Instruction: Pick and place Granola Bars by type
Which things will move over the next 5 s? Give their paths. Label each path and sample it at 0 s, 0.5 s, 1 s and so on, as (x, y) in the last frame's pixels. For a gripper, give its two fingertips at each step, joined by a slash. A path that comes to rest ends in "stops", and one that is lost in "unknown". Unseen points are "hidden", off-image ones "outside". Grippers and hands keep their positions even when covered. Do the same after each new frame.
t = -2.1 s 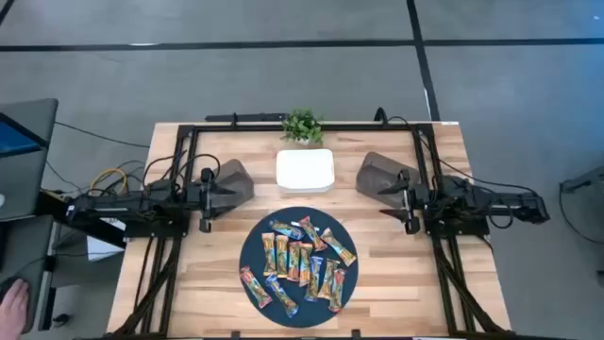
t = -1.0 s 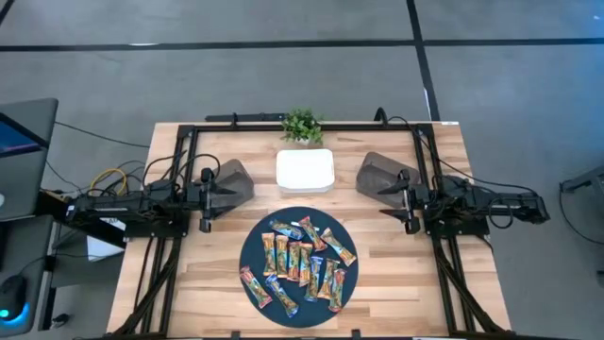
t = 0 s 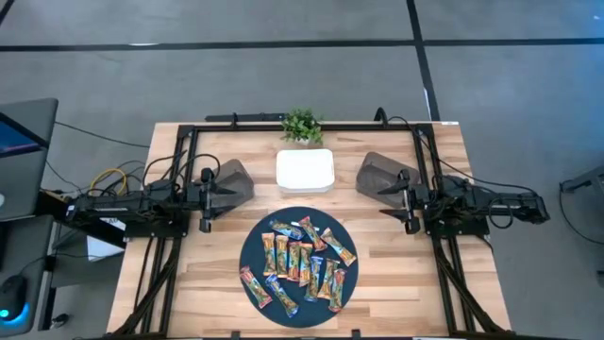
robot's left gripper: (236, 193)/(236, 206) (236, 193)/(236, 206) (236, 193)/(236, 206) (236, 193)/(236, 206) (236, 193)/(236, 206) (236, 193)/(236, 206) (231, 176)/(234, 189) (230, 177)/(233, 190) (235, 199)/(233, 212) (225, 184)/(224, 199) (274, 220)/(270, 233)
robot's right gripper: (379, 210)/(377, 194) (380, 210)/(378, 193) (379, 209)/(377, 193) (378, 209)/(376, 193) (380, 206)/(379, 189) (384, 203)/(382, 185) (383, 200)/(381, 183) (369, 199)/(368, 181) (330, 209)/(328, 191) stops

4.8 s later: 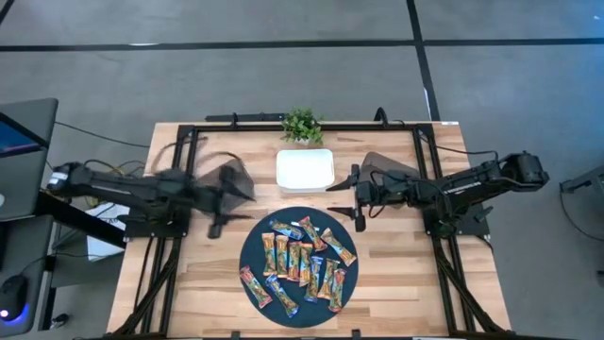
red granola bar: (256, 287) (256, 287) (256, 287) (256, 287) (256, 287) (255, 286) (263, 273) (282, 228) (297, 177) (301, 177) (302, 180)
robot's left gripper: (256, 201)/(253, 216) (274, 235)/(270, 248) (255, 270)/(249, 282) (258, 278)/(253, 290) (257, 280)/(252, 291) (254, 284)/(252, 288) (264, 281)/(262, 285) (281, 210)/(281, 213) (299, 166)/(300, 169) (296, 157)/(298, 168) (279, 202)/(277, 217)
robot's right gripper: (327, 208)/(326, 191) (329, 217)/(327, 200) (329, 220)/(327, 203) (330, 223)/(327, 206) (330, 223)/(327, 206) (330, 223)/(327, 206) (330, 223)/(327, 206) (330, 223)/(327, 206) (331, 224)/(328, 207) (331, 224)/(328, 207) (326, 242)/(321, 226)

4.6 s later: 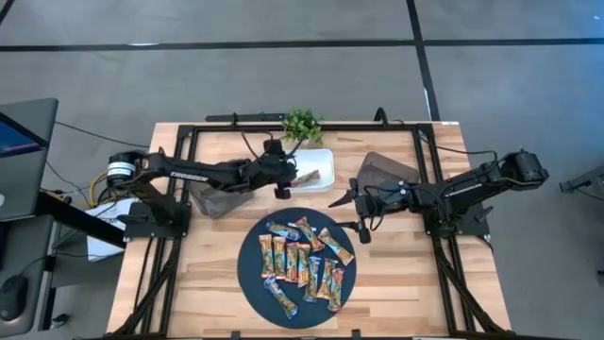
robot's left gripper: (295, 157)/(298, 170) (274, 214)/(271, 228) (255, 225)/(253, 240) stops
robot's right gripper: (331, 225)/(328, 209) (321, 245)/(316, 229) (317, 238)/(318, 222) (331, 247)/(334, 232) (333, 250)/(336, 235) (336, 248)/(339, 237) (329, 243)/(329, 242) (360, 202)/(361, 201) (386, 178)/(387, 176) (390, 171)/(394, 166) (388, 172)/(398, 162)

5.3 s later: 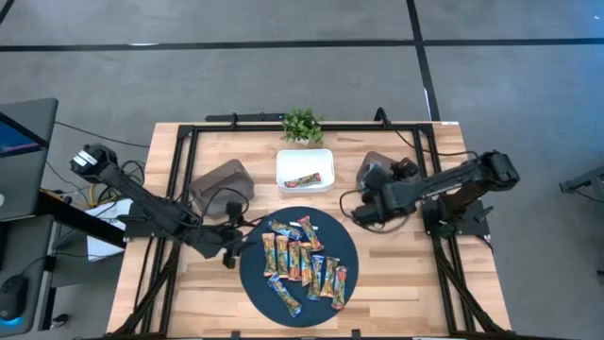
blue granola bar: (286, 230) (286, 230) (286, 230) (284, 230) (290, 231) (290, 225) (262, 193) (232, 185) (233, 190) (235, 195) (235, 195)
robot's left gripper: (260, 226)/(259, 240) (278, 217)/(276, 230) (283, 220)/(280, 231) (280, 224)/(278, 229) (284, 224)/(283, 228) (293, 220)/(293, 225) (251, 189)/(253, 192) (219, 181)/(222, 184) (219, 181)/(223, 185) (215, 179)/(222, 186) (227, 184)/(233, 193)
robot's right gripper: (380, 175)/(391, 164) (360, 206)/(370, 192) (359, 223)/(367, 209) (357, 217)/(366, 203) (357, 217)/(366, 203) (357, 217)/(366, 204) (357, 218)/(366, 204) (355, 213)/(365, 200) (355, 212)/(364, 198) (350, 219)/(359, 205) (317, 242)/(317, 226)

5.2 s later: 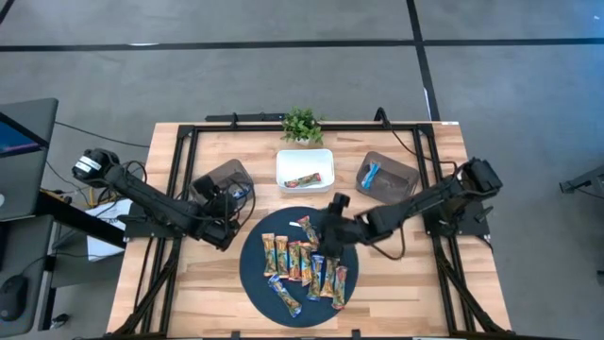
robot's right gripper: (313, 227)/(317, 212) (308, 234)/(311, 219) (308, 232)/(312, 218) (310, 238)/(313, 224) (309, 234)/(310, 227) (304, 228)/(304, 228) (306, 226)/(306, 224) (304, 232)/(306, 218) (305, 232)/(307, 219) (305, 227)/(305, 224) (300, 227)/(300, 226)

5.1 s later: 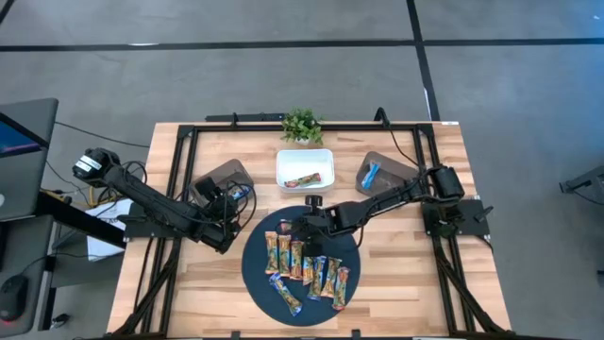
red granola bar: (298, 229) (304, 178) (307, 164) stops
robot's left gripper: (232, 188)/(238, 197) (232, 188)/(238, 197) (232, 188)/(238, 197) (242, 197)/(246, 208) (249, 204)/(252, 215) (250, 204)/(253, 216) (260, 226)/(259, 237) (274, 266)/(267, 277) (290, 285)/(281, 294) (288, 289)/(279, 297) (285, 284)/(277, 292)
robot's right gripper: (299, 225)/(299, 224) (304, 176)/(304, 176) (308, 166)/(310, 161) (316, 189)/(316, 179) (334, 229)/(333, 218) (332, 275)/(327, 265) stops

